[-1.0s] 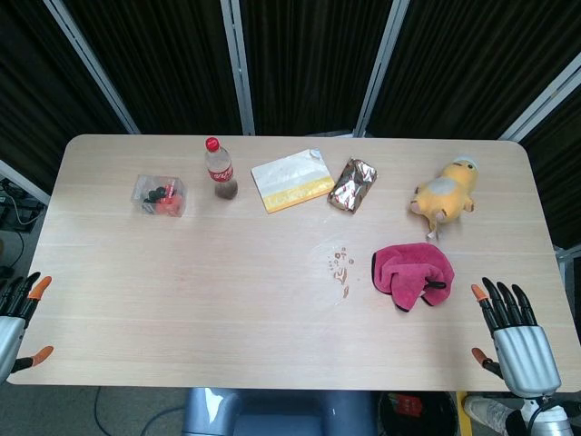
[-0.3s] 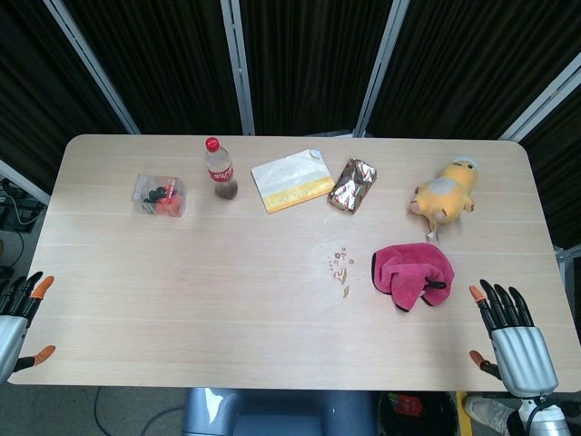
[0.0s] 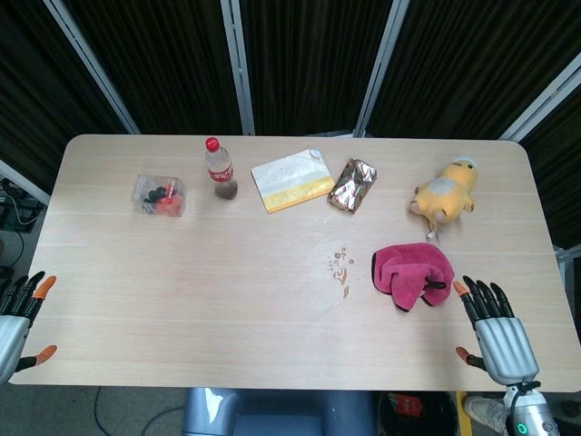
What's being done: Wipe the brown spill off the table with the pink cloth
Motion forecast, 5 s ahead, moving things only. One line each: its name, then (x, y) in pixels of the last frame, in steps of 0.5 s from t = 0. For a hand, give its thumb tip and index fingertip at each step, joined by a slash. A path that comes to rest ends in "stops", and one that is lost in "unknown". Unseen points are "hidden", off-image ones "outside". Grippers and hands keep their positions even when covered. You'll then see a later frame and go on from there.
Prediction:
pink cloth: (413, 273) (413, 273) (413, 273) (412, 273) (404, 277) (362, 278) (339, 280) (353, 276) (384, 268) (389, 266) (340, 269)
right hand: (457, 348)/(455, 282) (411, 318)/(403, 263) (419, 294)/(416, 251) (417, 278)/(415, 264) (404, 274)/(401, 265) (359, 273)/(355, 263) (337, 277)/(333, 268) (361, 270)/(358, 261) (396, 258)/(394, 250) (387, 259)/(386, 250) (325, 266)/(322, 257)

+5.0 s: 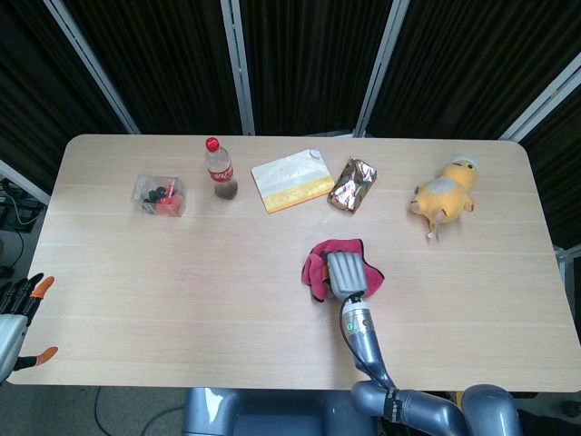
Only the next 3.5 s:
pink cloth: (340, 269) (323, 273) (338, 269) (382, 259) (421, 256) (427, 267) (416, 288) (411, 297)
right hand: (325, 266)/(322, 257) (311, 275)/(308, 265) (350, 263)/(348, 253) (394, 250)/(392, 240) (436, 247)/(435, 237) (450, 261)/(450, 242) (451, 293)/(455, 238) (464, 325)/(463, 260)

